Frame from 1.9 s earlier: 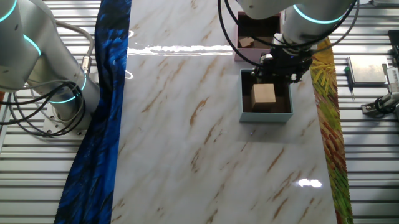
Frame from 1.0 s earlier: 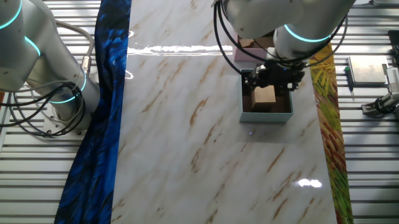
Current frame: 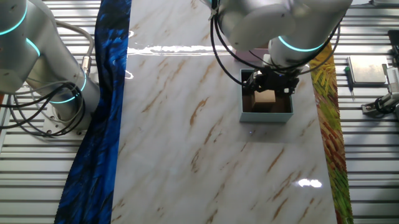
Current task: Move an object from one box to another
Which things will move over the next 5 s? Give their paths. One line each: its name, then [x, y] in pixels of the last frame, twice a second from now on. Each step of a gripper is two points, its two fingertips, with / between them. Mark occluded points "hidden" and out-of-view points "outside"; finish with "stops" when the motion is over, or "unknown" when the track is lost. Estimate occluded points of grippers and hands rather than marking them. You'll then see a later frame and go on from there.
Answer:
large wooden cube: [263, 97] [264, 98] [267, 94] [269, 93] [269, 93] [271, 73] [268, 48] [268, 47] [263, 37] [262, 26] [262, 33]
black robot gripper: [249, 97]/[279, 98] [253, 97]/[276, 98] [256, 90]/[281, 91] [259, 88]/[285, 90] [258, 88]/[284, 90] [260, 66]/[286, 70] [257, 41]/[282, 47] [257, 40]/[282, 45] [252, 30]/[277, 35] [252, 18]/[275, 24] [252, 26]/[275, 29]

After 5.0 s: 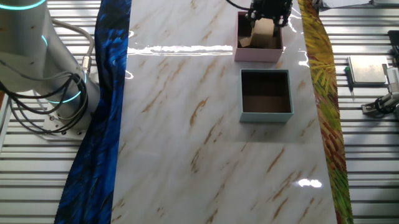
black robot gripper: [252, 26]/[275, 29] [249, 27]/[273, 33] [245, 30]/[276, 36] [242, 40]/[273, 46] [245, 48]/[265, 52] [251, 50]/[258, 52] [254, 55]/[257, 56] [259, 77]/[262, 78] [261, 86]/[265, 87] [262, 90]/[266, 90] [262, 90]/[266, 91]

